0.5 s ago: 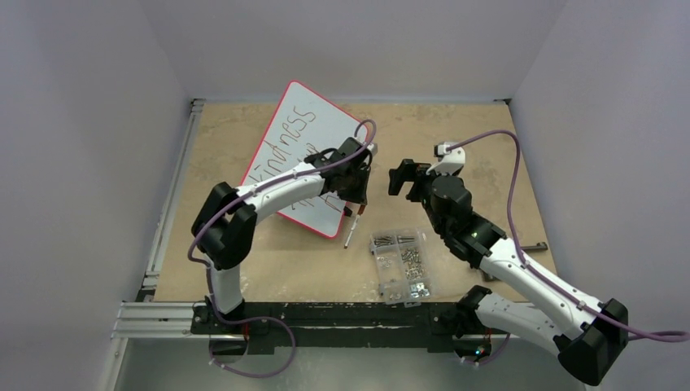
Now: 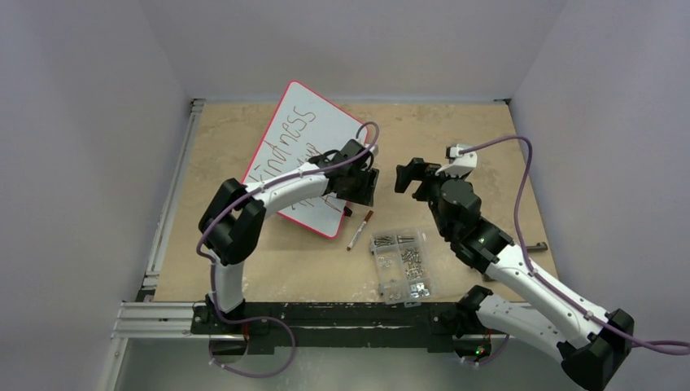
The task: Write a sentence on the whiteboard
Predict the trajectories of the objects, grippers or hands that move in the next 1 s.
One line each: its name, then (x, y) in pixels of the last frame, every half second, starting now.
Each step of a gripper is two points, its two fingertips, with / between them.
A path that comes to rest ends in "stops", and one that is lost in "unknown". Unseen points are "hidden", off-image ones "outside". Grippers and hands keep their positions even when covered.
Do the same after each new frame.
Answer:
robot's left gripper: (357, 200)/(372, 204) (337, 161)/(365, 170) (252, 133)/(291, 139)

